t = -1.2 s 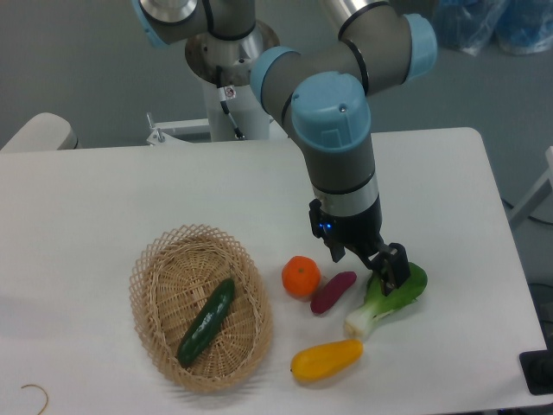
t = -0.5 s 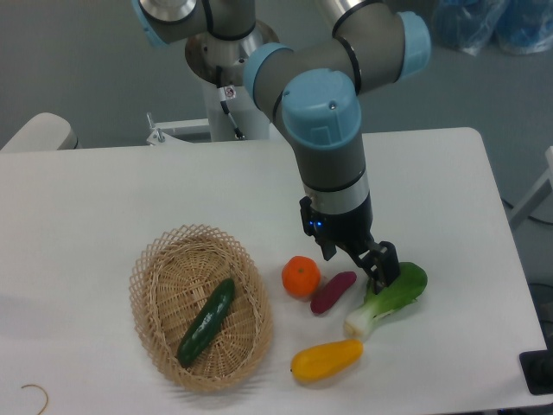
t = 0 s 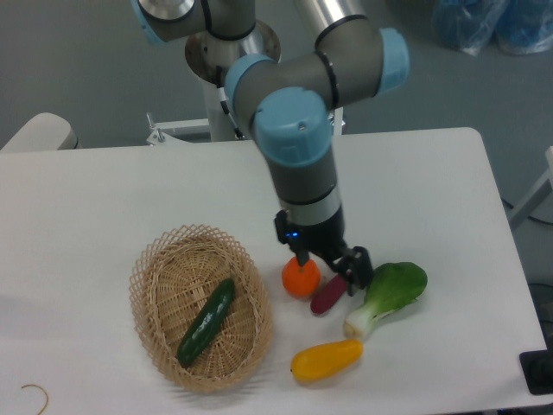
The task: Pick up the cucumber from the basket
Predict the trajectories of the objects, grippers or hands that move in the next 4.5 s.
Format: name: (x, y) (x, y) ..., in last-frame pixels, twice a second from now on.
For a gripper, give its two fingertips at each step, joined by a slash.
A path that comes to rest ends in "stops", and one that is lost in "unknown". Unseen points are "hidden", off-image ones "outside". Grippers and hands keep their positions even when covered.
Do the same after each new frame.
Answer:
dark green cucumber: (206, 322) (206, 322) (206, 322) (206, 322) (206, 322) (206, 323) (206, 326) (221, 329) (293, 297) (354, 256)
gripper: (352, 290)/(306, 263) (307, 293)/(260, 271) (268, 291)/(223, 277) (239, 311)/(197, 294) (231, 320)/(191, 303) (225, 323)/(195, 310) (217, 325)/(204, 319) (221, 334)/(210, 328) (305, 295)/(292, 288) (380, 248)/(368, 239)

